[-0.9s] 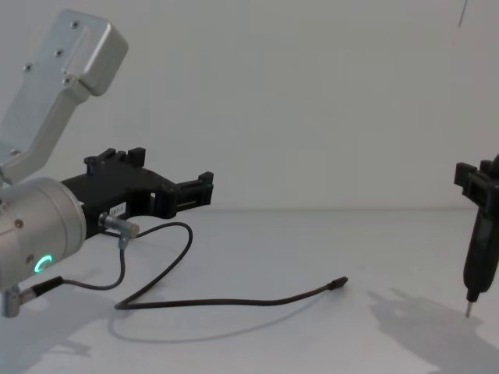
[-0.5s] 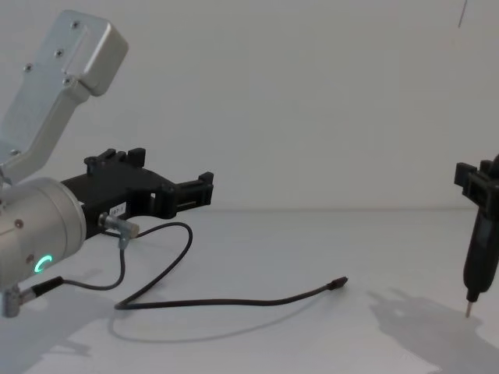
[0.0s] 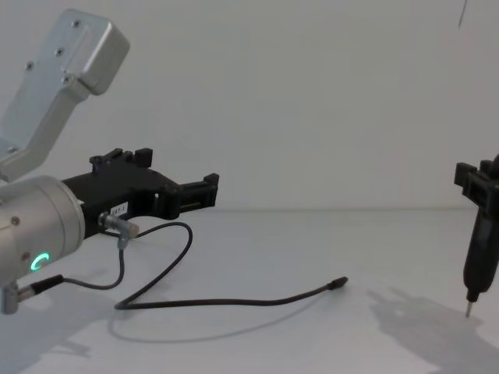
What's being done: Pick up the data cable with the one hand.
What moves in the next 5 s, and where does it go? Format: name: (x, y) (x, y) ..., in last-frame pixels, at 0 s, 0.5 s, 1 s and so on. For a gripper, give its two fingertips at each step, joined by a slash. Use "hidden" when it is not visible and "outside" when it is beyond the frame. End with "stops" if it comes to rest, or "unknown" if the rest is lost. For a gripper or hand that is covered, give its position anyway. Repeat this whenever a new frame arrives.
black data cable: (175, 272) (175, 272) (175, 272) (175, 272) (175, 272) (174, 270) (171, 262) (167, 253) (162, 242) (150, 238) (143, 240)
black voltage tester pen: (485, 234) (485, 234) (485, 234) (485, 234) (485, 234) (485, 234) (485, 234) (485, 234) (485, 234) (485, 234) (474, 201)
left gripper: (147, 156)/(214, 182) (170, 164)/(231, 195) (183, 201)/(229, 244) (180, 240)/(213, 293) (187, 264)/(217, 318) (196, 279)/(223, 329) (196, 267)/(216, 301) (196, 255)/(209, 273) (188, 237)/(195, 242) (147, 225)/(152, 230) (124, 225)/(129, 231)
right gripper: (460, 174)/(484, 170) (460, 174)/(484, 170) (460, 174)/(484, 170) (460, 174)/(484, 170) (460, 174)/(484, 170) (460, 174)/(484, 170) (460, 174)/(484, 170) (460, 174)/(484, 170) (460, 174)/(484, 170) (460, 174)/(484, 170) (451, 141)/(475, 141)

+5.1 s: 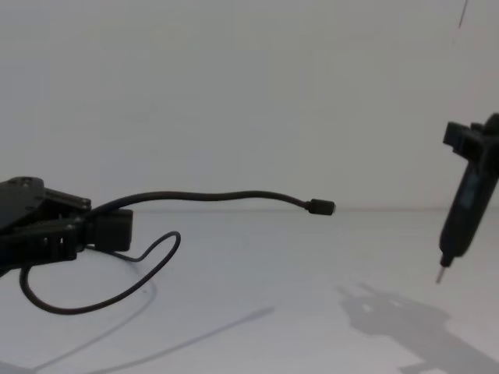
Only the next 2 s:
black voltage tester pen: (472, 192) (435, 144) (408, 115) (395, 111) (387, 117)
right gripper: (449, 133)/(473, 133) (419, 79)/(441, 82) (397, 46)/(415, 46) (382, 42)/(401, 41) (366, 49)/(385, 48)

